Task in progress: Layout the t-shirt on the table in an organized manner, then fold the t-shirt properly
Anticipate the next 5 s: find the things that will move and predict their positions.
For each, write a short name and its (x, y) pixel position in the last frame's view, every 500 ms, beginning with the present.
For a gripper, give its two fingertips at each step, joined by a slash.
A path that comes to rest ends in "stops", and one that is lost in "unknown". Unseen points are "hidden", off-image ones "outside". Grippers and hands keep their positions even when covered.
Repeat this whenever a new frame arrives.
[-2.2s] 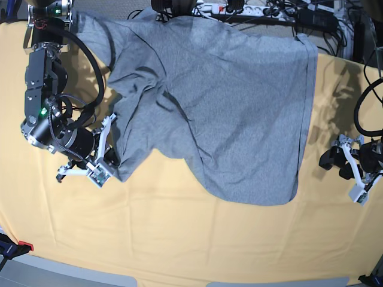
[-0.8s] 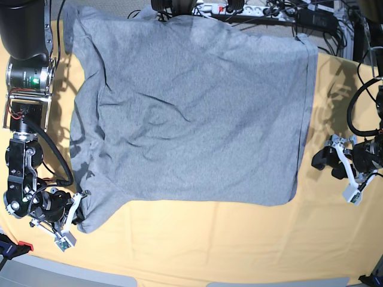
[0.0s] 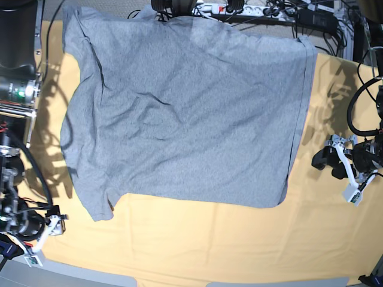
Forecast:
robot's right gripper: (67, 229)/(46, 232) (67, 208)/(56, 212) (63, 150)/(49, 160) (72, 85)/(55, 89) (70, 92)/(69, 92) (106, 94)/(106, 94) (129, 100)/(124, 104) (110, 87)/(94, 98) (96, 87)/(84, 91) (112, 89)/(110, 90) (102, 110)/(100, 111)

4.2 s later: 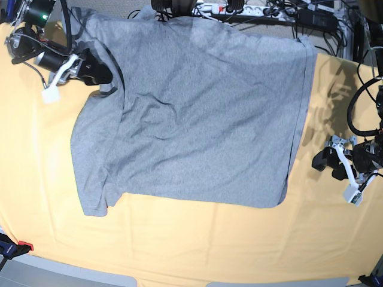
grey t-shirt: (188, 111) (187, 111) (187, 111) (186, 111) (186, 111) (186, 111) (185, 111) (183, 111) (181, 111) (176, 109) (175, 108)
robot's right gripper: (108, 83)/(99, 86) (110, 101)/(109, 101) (93, 111)/(90, 112) (91, 111)/(88, 113) (99, 86)/(90, 90) (96, 101)/(94, 102) (99, 101)/(93, 104) (98, 101)/(97, 102) (69, 115)/(68, 115) (61, 92)/(60, 93) (65, 92)/(56, 95)

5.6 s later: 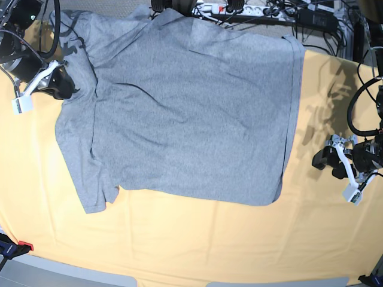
grey t-shirt: (175, 108) (175, 108) (175, 108) (174, 108) (170, 108) (166, 107) stops
robot's left gripper: (334, 173)/(316, 163) (334, 173)/(316, 163) (334, 173)/(316, 163) (334, 173)/(316, 163) (334, 173)/(316, 163) (334, 173)/(316, 163) (347, 176)/(327, 169) (334, 182)/(313, 181) (306, 178)/(287, 178) (291, 186)/(275, 186) (266, 184)/(255, 183)
robot's right gripper: (70, 99)/(68, 100) (74, 98)/(63, 102) (67, 104)/(66, 105) (55, 104)/(53, 104) (28, 123)/(26, 124) (12, 121)/(11, 121) (13, 121)/outside (12, 130)/outside (11, 131)/outside (11, 131)/outside (23, 137)/(5, 138)

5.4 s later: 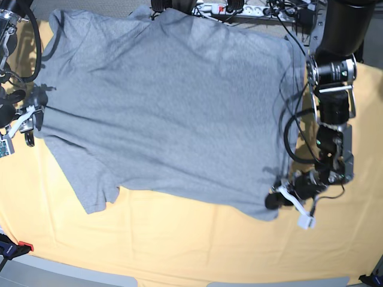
grey t-shirt: (168, 109) (175, 111) (176, 110) (176, 110) (176, 114) (176, 129) (175, 139) (172, 124) (172, 122) (172, 124) (170, 125)
robot's left gripper: (273, 204)/(272, 204) (281, 223)/(279, 223) (277, 202)/(275, 202) (277, 202)/(276, 202) (278, 215)/(277, 215) (284, 251)/(283, 251) (288, 259)/(287, 259) (281, 219)/(279, 219) (276, 204)/(275, 204) (282, 232)/(281, 232) (295, 233)/(275, 232)
robot's right gripper: (34, 147)/(15, 153) (43, 159)/(26, 160) (64, 172)/(56, 168) (81, 168)/(72, 167) (73, 197)/(72, 197) (62, 227)/(61, 227) (58, 243)/(57, 243) (65, 199)/(64, 199) (65, 180)/(64, 180) (63, 209)/(62, 209) (63, 236)/(45, 235)

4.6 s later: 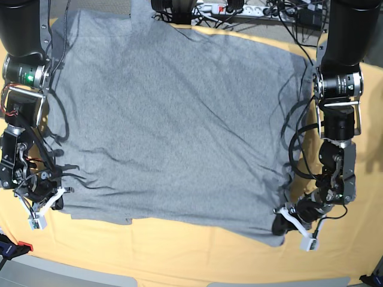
robot's left gripper: (277, 229)/(276, 229) (293, 231)/(274, 230) (296, 202)/(284, 201) (310, 182)/(302, 182) (308, 171)/(300, 172) (309, 173)/(301, 174) stops
robot's right gripper: (63, 211)/(62, 211) (66, 240)/(49, 241) (75, 179)/(59, 187) (39, 113)/(25, 117) (41, 65)/(33, 64) (46, 67)/(46, 67) (79, 67)/(78, 67) (87, 73)/(76, 78) (92, 74)/(80, 80) (91, 72)/(79, 78) (51, 77)/(38, 79)

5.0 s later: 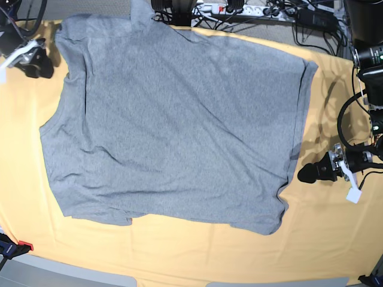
grey t-shirt: (172, 126) (172, 126) (173, 127) (171, 126) (170, 126) (170, 126) (170, 125) (169, 125) (168, 124) (165, 123) (163, 122)
robot's left gripper: (309, 175)/(301, 177) (307, 176)/(299, 177) (306, 176)/(299, 177) (306, 176)/(298, 177) (306, 176)/(299, 177) (306, 176)/(299, 177) (307, 176)/(299, 177) (306, 176)/(299, 177) (307, 177)/(299, 178) (307, 177)/(299, 178) (337, 178)/(330, 180)
robot's right gripper: (51, 77)/(38, 79) (77, 65)/(68, 66) (89, 70)/(87, 71) (66, 82)/(65, 83) (71, 75)/(59, 79) (85, 75)/(80, 77) (67, 80)/(66, 80) (62, 82)/(62, 82) (40, 83)/(39, 83) (33, 83)/(28, 83) (26, 77)/(11, 77)

